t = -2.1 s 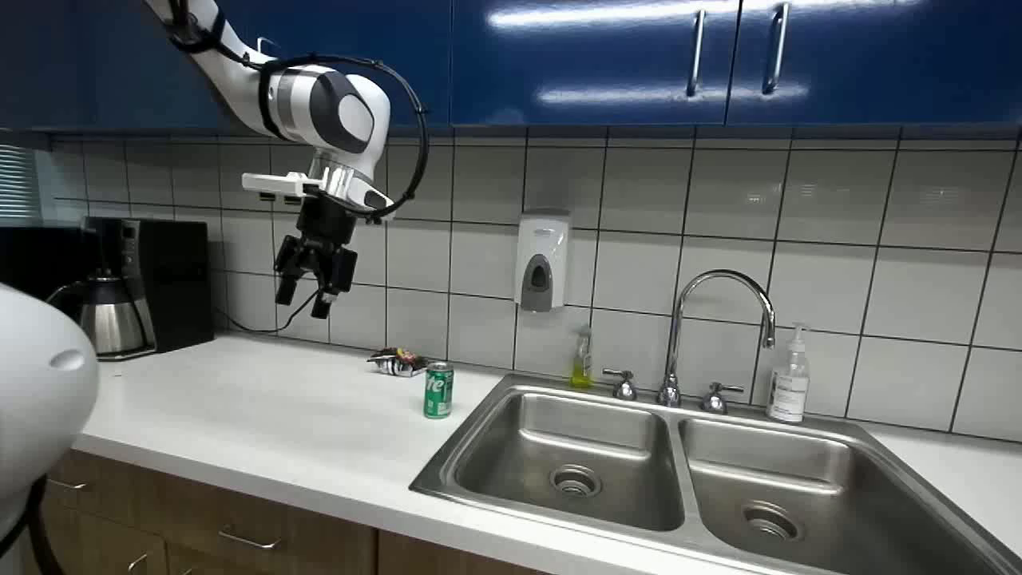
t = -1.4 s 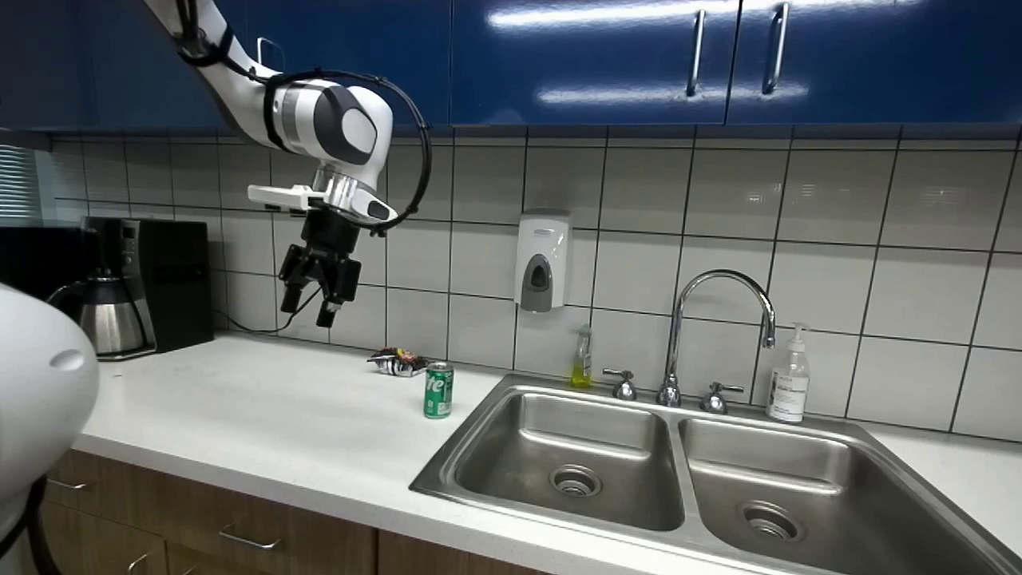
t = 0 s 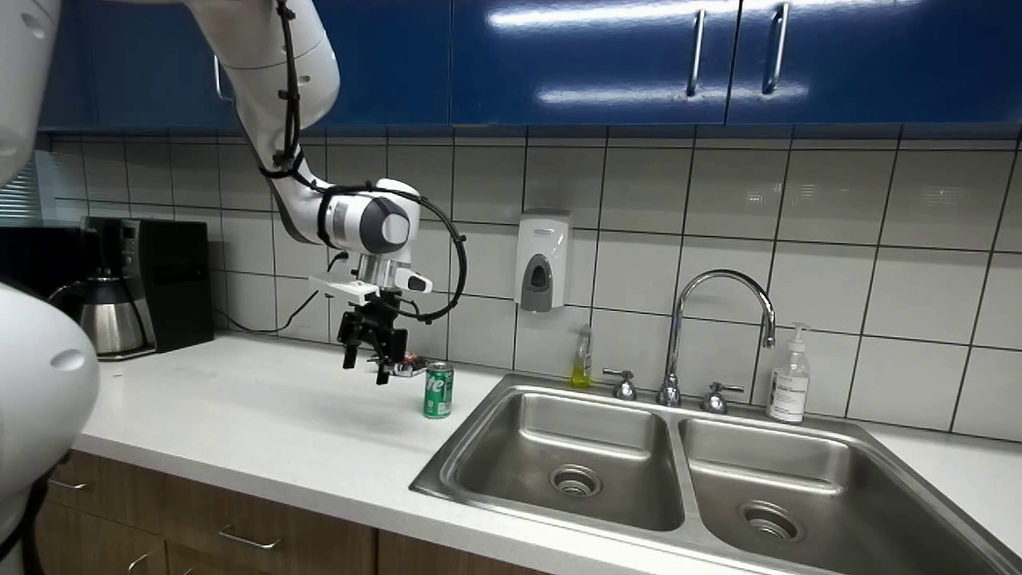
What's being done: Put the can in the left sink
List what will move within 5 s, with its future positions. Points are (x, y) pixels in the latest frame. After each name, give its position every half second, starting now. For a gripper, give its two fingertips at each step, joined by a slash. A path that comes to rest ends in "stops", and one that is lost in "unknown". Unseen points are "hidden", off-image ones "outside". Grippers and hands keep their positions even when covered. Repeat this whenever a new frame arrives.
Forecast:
green soda can: (438, 390) (438, 390) (438, 390) (438, 390) (438, 390) (438, 390) (437, 390) (436, 391) (435, 384) (434, 375) (434, 366)
gripper: (383, 384)/(349, 370) (410, 380)/(376, 369) (425, 377)/(393, 366) (441, 378)/(410, 368) (448, 379)/(417, 369) (454, 380)/(424, 371) (455, 384)/(428, 376) (450, 387)/(431, 381) (446, 382)/(428, 376) (447, 370)/(428, 365) (448, 362)/(429, 357)

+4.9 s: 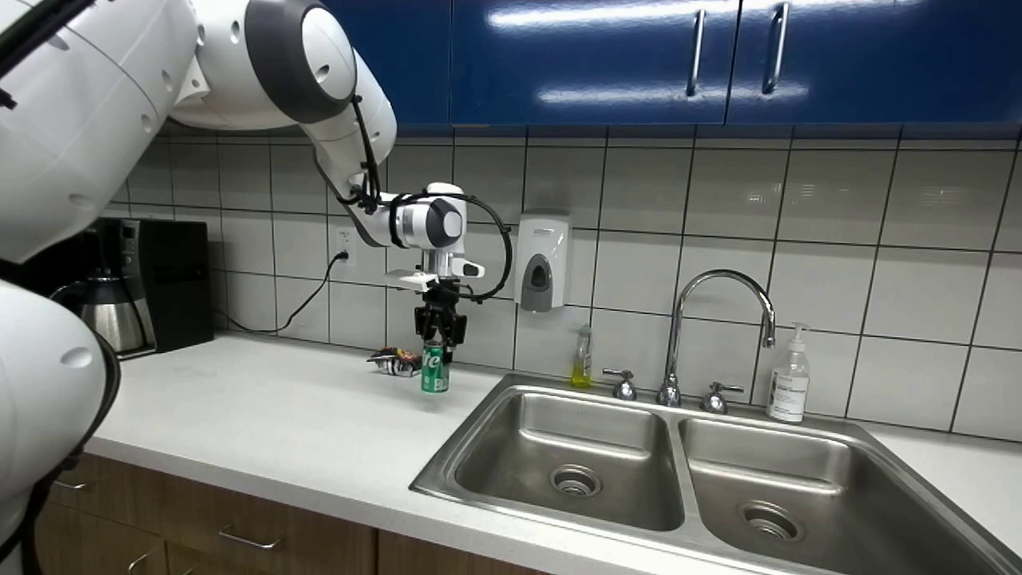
green soda can: (434, 366) (434, 370) (434, 371) (435, 373) (442, 377) (468, 379) (494, 387) (516, 405) (538, 423) (540, 450) (540, 471)
gripper: (448, 363)/(429, 358) (447, 367)/(429, 362) (447, 367)/(429, 362) (447, 367)/(429, 362) (453, 373)/(435, 367) (480, 374)/(462, 368) (510, 381)/(493, 374) (538, 398)/(522, 390) (550, 423)/(534, 412) (551, 448)/(536, 436) (551, 472)/(537, 458)

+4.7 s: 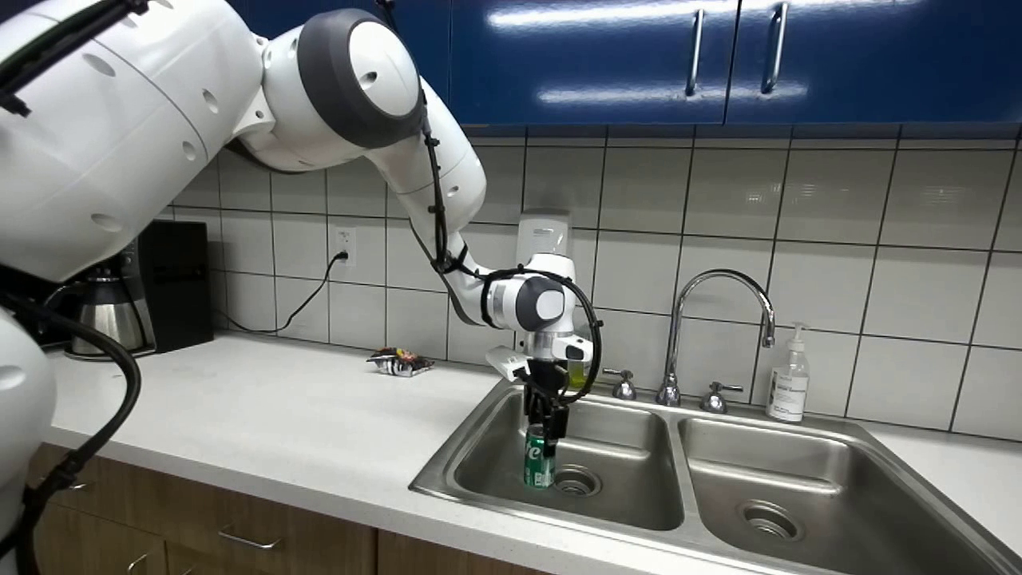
green soda can: (540, 458) (540, 478) (540, 482) stops
gripper: (550, 456)/(536, 444) (551, 478)/(537, 464) (550, 491)/(536, 476) (549, 495)/(535, 479) (554, 491)/(533, 470) (557, 467)/(536, 446) (555, 439)/(531, 423) (521, 418)/(489, 404) (503, 409)/(465, 396) (489, 403)/(447, 391) (475, 401)/(430, 388)

